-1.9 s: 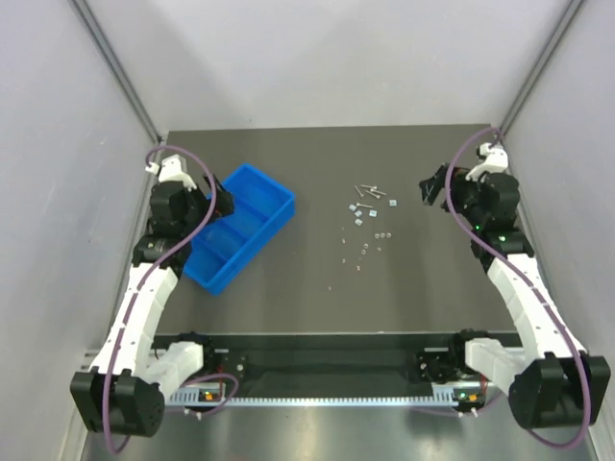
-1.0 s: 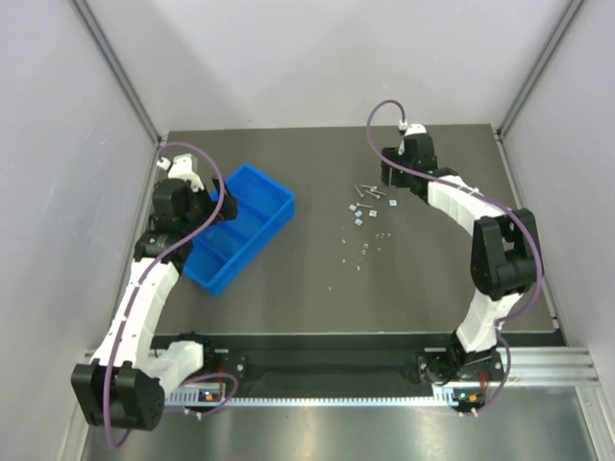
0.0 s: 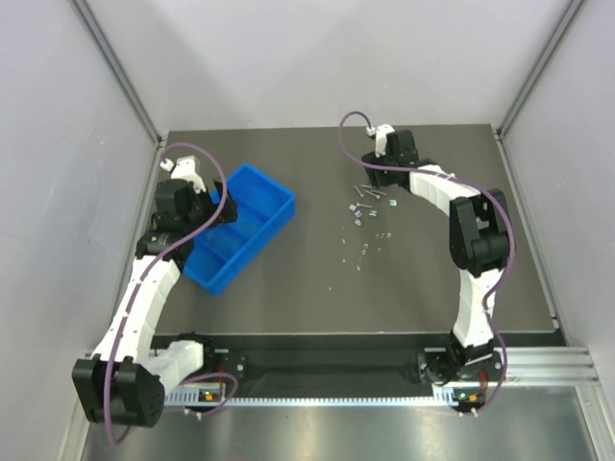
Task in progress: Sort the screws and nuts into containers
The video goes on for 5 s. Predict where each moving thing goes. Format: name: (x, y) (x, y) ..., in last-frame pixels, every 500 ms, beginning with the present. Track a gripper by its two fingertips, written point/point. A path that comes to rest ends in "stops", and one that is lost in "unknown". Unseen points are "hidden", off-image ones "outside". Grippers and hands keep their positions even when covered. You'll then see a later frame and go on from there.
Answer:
long silver screw: (368, 186) (368, 186) (368, 186) (368, 187) (369, 188) (353, 179) (336, 170) hidden (249, 198) stops
silver screw: (379, 192) (379, 192) (379, 192) (380, 194) (384, 201) (385, 204) (385, 204) hidden (385, 204) stops
robot's left gripper: (204, 210)/(236, 204) (204, 210)/(236, 204) (203, 211)/(235, 204) (203, 211)/(235, 204) (202, 211)/(235, 204) (202, 211)/(235, 204) (196, 212)/(229, 205) stops
robot's right gripper: (370, 182)/(387, 174) (367, 185)/(381, 178) (364, 186)/(375, 179) (365, 191)/(373, 185) (368, 186)/(368, 186) (365, 191)/(365, 191) (276, 158)/(276, 158) (255, 182)/(256, 181) (273, 170)/(297, 157) (356, 177)/(375, 175) (352, 186)/(365, 182)

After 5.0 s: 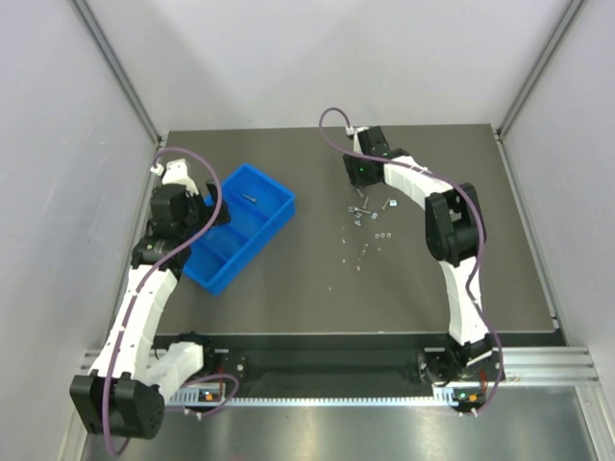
silver screw: (358, 191) hidden hidden hidden (259, 205) (258, 202) (263, 207) stops
silver screw: (366, 202) (366, 202) hidden hidden (366, 202) (366, 202) (366, 202) (362, 203) (292, 164) (278, 197) (277, 207)
robot's right gripper: (351, 186)/(365, 182) (355, 195)/(359, 193) (324, 187)/(325, 187) (258, 174)/(258, 174) (260, 184)/(280, 172) (362, 185)/(381, 184) (358, 198)/(371, 198) (361, 199)/(362, 199) (290, 153)/(290, 153) (260, 181)/(263, 180) (310, 160)/(335, 156)

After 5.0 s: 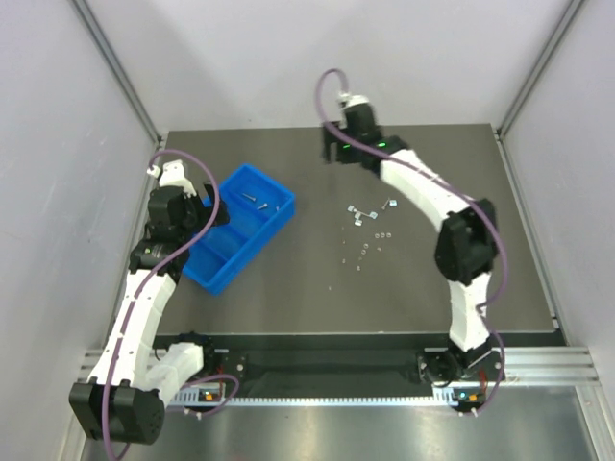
silver screw: (385, 204) (385, 204) (385, 204) (385, 204) (384, 205) hidden (268, 203) stops
robot's right gripper: (322, 156)/(348, 154) (370, 194)/(388, 197) (374, 199)/(387, 202) (380, 204)/(387, 206) (381, 205)/(382, 205) (277, 153)/(278, 153) (267, 188)/(272, 186) (294, 178)/(312, 173) (360, 208)/(373, 205) (356, 210)/(368, 206) (360, 209)/(364, 208)

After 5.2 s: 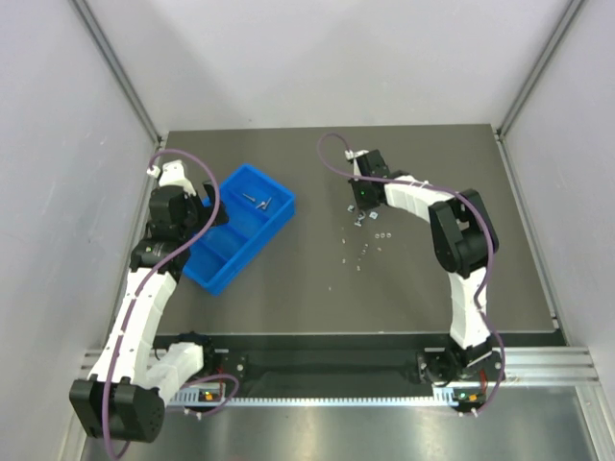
long silver screw: (363, 211) (338, 193) (267, 204) (270, 210) (275, 210) (275, 210) (275, 210) (275, 210) (275, 210) hidden hidden
robot's left gripper: (189, 214)/(223, 205) (190, 215)/(223, 205) (190, 215)/(223, 206) (190, 215)/(223, 206) (190, 215)/(223, 206) (190, 215)/(223, 206) (191, 216)/(224, 207) (190, 216)/(224, 207) (190, 216)/(224, 207) (172, 218)/(207, 205) (164, 218)/(198, 203)
robot's right gripper: (361, 207)/(361, 207) (330, 180)/(330, 180) (259, 196)/(259, 196) (258, 198)/(277, 187) (348, 201)/(369, 194) (343, 209)/(357, 197) (346, 213)/(355, 202) (349, 209)/(352, 206) (320, 199)/(323, 196) (229, 212)/(232, 208) (234, 219)/(242, 212)

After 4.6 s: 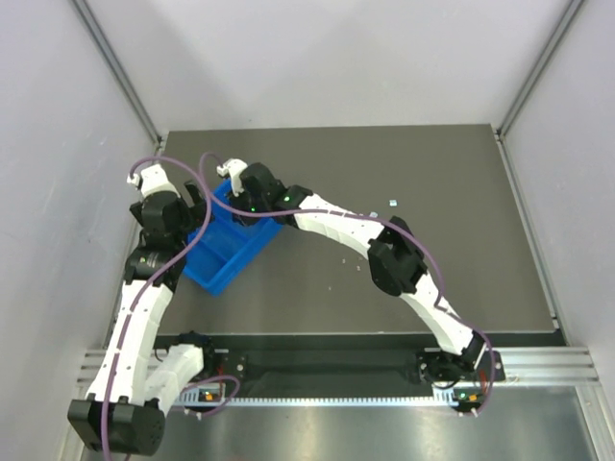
square silver nut: (393, 203) hidden hidden (393, 203) (393, 203) hidden hidden hidden (243, 224) stops
robot's left gripper: (167, 218)/(201, 203) (163, 218)/(198, 203) (180, 226)/(210, 207) (181, 227)/(212, 210) (178, 227)/(210, 211) (177, 227)/(209, 210) (167, 228)/(199, 209) (141, 230)/(174, 207) (145, 230)/(178, 209) (156, 229)/(189, 210) (157, 230)/(190, 211)
robot's right gripper: (233, 219)/(237, 216) (231, 222)/(247, 208) (328, 177)/(350, 170) (383, 198)/(405, 197) (387, 202)/(402, 201) (392, 202)/(396, 201) (272, 167)/(276, 165) (237, 212)/(240, 209) (240, 213)/(259, 199) (372, 195)/(394, 192) (366, 213)/(381, 201)

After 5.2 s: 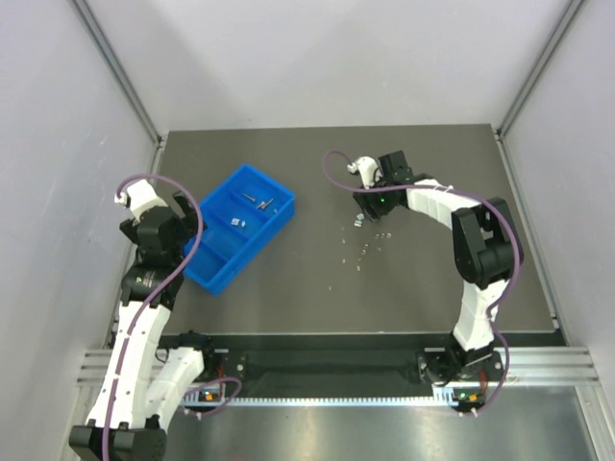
robot's right gripper: (367, 216)/(379, 204) (370, 218)/(377, 211) (372, 215)/(375, 212) (247, 184)/(251, 180) (242, 214)/(246, 211) (237, 220)/(257, 200) (354, 175)/(383, 169) (357, 216)/(378, 208) (356, 216)/(372, 210) (359, 215)/(368, 212) (361, 217)/(369, 215)

